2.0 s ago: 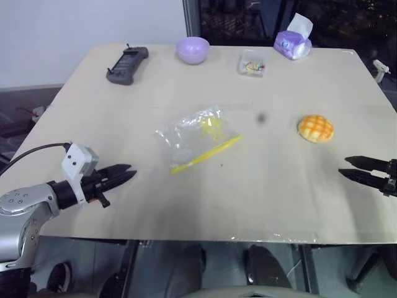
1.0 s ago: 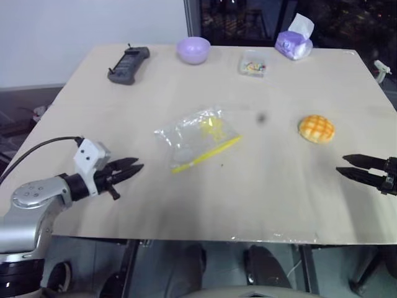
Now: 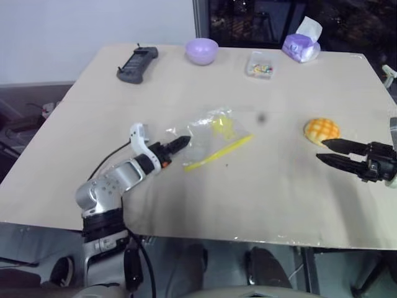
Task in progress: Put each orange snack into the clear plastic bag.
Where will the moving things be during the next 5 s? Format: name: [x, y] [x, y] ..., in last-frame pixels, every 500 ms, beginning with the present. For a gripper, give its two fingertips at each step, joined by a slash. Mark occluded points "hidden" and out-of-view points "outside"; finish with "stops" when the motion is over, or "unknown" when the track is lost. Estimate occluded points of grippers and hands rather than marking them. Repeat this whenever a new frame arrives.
clear plastic bag with yellow zipper: [210, 138] [222, 137] [229, 133] [227, 128] [218, 126] [209, 126] [203, 122] [203, 121] [200, 120] [221, 114] [226, 110]
left gripper: [187, 137]/[190, 137] [192, 142]/[194, 142] [203, 132]/[205, 132] [211, 120]/[212, 120] [211, 120]/[213, 120] [211, 120]/[212, 120] [210, 121]/[212, 121] [211, 122]/[213, 122] [213, 129]/[214, 130] [216, 122]/[217, 124] [213, 115]/[214, 117]
right gripper: [321, 142]/[316, 155] [311, 147]/[308, 161] [284, 147]/[279, 160] [250, 137]/[244, 150] [244, 123]/[239, 137] [229, 130]/[226, 145] [224, 119]/[225, 137] [219, 117]/[221, 123] [217, 117]/[218, 119] [235, 123]/[235, 125] [234, 112]/[234, 115]

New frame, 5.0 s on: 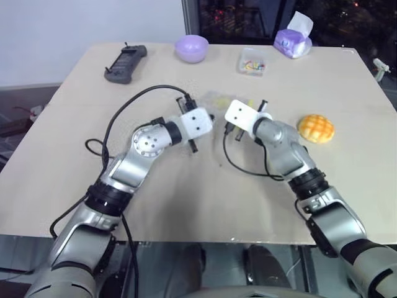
clear plastic bag with yellow zipper: [226, 110] [222, 111] [220, 113] [216, 114] [217, 114] [223, 117] [226, 121] [225, 117] [221, 110] [218, 112] [218, 112]
left gripper: [213, 115]/[214, 117] [217, 102]/[226, 124] [217, 111]/[222, 123] [218, 115]/[220, 117] [215, 109]/[215, 112] [213, 110]/[210, 116] [211, 122]/[208, 129] [207, 118]/[207, 127] [215, 110]/[220, 117] [214, 106]/[217, 110] [213, 106]/[216, 111]
right gripper: [234, 112]/[234, 115] [232, 111]/[231, 114] [229, 113]/[229, 115] [226, 114]/[225, 116] [232, 97]/[223, 125] [244, 103]/[234, 127] [242, 117]/[246, 124] [244, 112]/[246, 118] [247, 102]/[246, 105] [241, 105]/[240, 107] [240, 106]/[239, 109]

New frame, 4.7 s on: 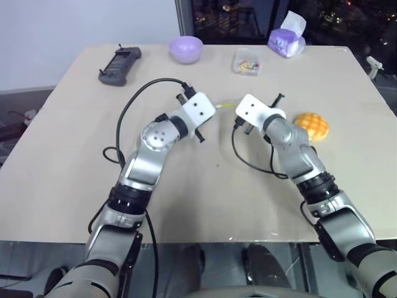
clear plastic bag with yellow zipper: [217, 112] [219, 113] [220, 114] [222, 114] [230, 113] [232, 113] [232, 113] [233, 114] [235, 117] [235, 121] [236, 122]
left gripper: [214, 105]/[216, 107] [213, 107]/[216, 113] [212, 110]/[216, 119] [215, 112]/[218, 114] [217, 115]/[219, 117] [218, 117]/[220, 120] [219, 119]/[221, 122] [221, 121]/[222, 124] [225, 123]/[227, 126] [231, 125]/[232, 129] [230, 124]/[231, 129]
right gripper: [241, 106]/[240, 108] [239, 106]/[238, 109] [237, 107]/[236, 110] [245, 100]/[237, 114] [261, 105]/[248, 117] [254, 110]/[245, 117] [243, 113]/[237, 117] [236, 116]/[233, 118] [240, 116]/[235, 123] [246, 113]/[236, 130] [264, 114]/[251, 133]

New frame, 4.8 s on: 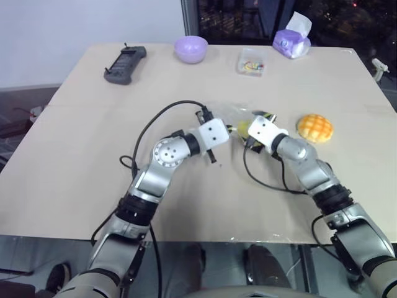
clear plastic bag with yellow zipper: [236, 123] [236, 120] [236, 116] [236, 116] [236, 116] [239, 116] [248, 119] [244, 122] [251, 120] stops
round orange bun: [315, 128] [315, 128] [315, 128] [315, 129] [293, 115] [266, 124] [257, 120] [240, 122] [244, 126] stops
left gripper: [232, 125]/[233, 130] [227, 123]/[229, 127] [222, 120]/[224, 124] [222, 120]/[224, 124] [222, 120]/[224, 124] [225, 120]/[227, 124] [241, 125]/[242, 129] [243, 126]/[245, 130] [241, 122]/[242, 127] stops
right gripper: [251, 112]/[238, 134] [284, 116]/[272, 131] [316, 120]/[306, 129] [315, 127]/[310, 130] [298, 112]/[294, 115] [272, 121]/[269, 125] [262, 116]/[259, 119] [246, 117]/[242, 120] [282, 120]/[270, 130] [297, 112]/[286, 130] [281, 104]/[275, 120]

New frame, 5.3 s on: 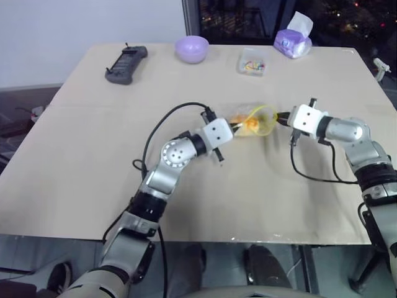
clear plastic bag with yellow zipper: [248, 120] [253, 116] [257, 113] [260, 117] [262, 122] [263, 124] [264, 126] stops
round orange bun: [244, 125] [247, 122] [251, 120] [248, 124] [247, 129] [248, 130] [249, 132] [249, 133] stops
left gripper: [238, 123]/[239, 127] [235, 111]/[236, 115] [232, 98]/[233, 103] [235, 101]/[236, 106] [239, 104]/[239, 109] [240, 105]/[239, 111] [240, 107]/[239, 113] [241, 107]/[240, 114] [241, 106]/[239, 112] [241, 108]/[241, 113] [241, 110]/[241, 115]
right gripper: [276, 114]/[276, 119] [287, 104]/[284, 112] [297, 94]/[293, 106] [274, 96]/[268, 117] [236, 95]/[234, 118] [237, 99]/[235, 117] [238, 103]/[237, 116] [239, 98]/[238, 115] [238, 107]/[238, 112] [242, 96]/[240, 113] [241, 91]/[239, 113]

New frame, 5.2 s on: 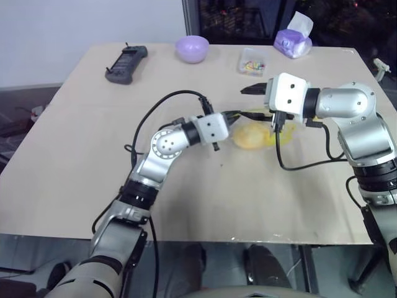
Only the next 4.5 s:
clear plastic bag with yellow zipper: [265, 129] [264, 129] [263, 128] [262, 128] [259, 125] [256, 118] [256, 118] [256, 113] [255, 107] [249, 118]
round orange bun: [251, 135] [251, 135] [250, 134] [249, 133] [245, 129] [240, 122] [239, 122] [240, 118] [239, 111] [236, 120]
left gripper: [241, 110]/[241, 115] [241, 110]/[241, 115] [239, 107]/[239, 112] [237, 104]/[237, 109] [234, 97]/[235, 103] [232, 90]/[232, 95] [230, 91]/[231, 96] [231, 85]/[231, 91] [230, 85]/[231, 91] [228, 109]/[229, 114]
right gripper: [240, 91]/[238, 112] [241, 100]/[239, 119] [244, 103]/[243, 116] [247, 105]/[247, 113] [257, 104]/[257, 109] [279, 100]/[279, 105] [292, 105]/[292, 109] [296, 99]/[295, 103] [294, 95]/[293, 100] [288, 117]/[287, 120]

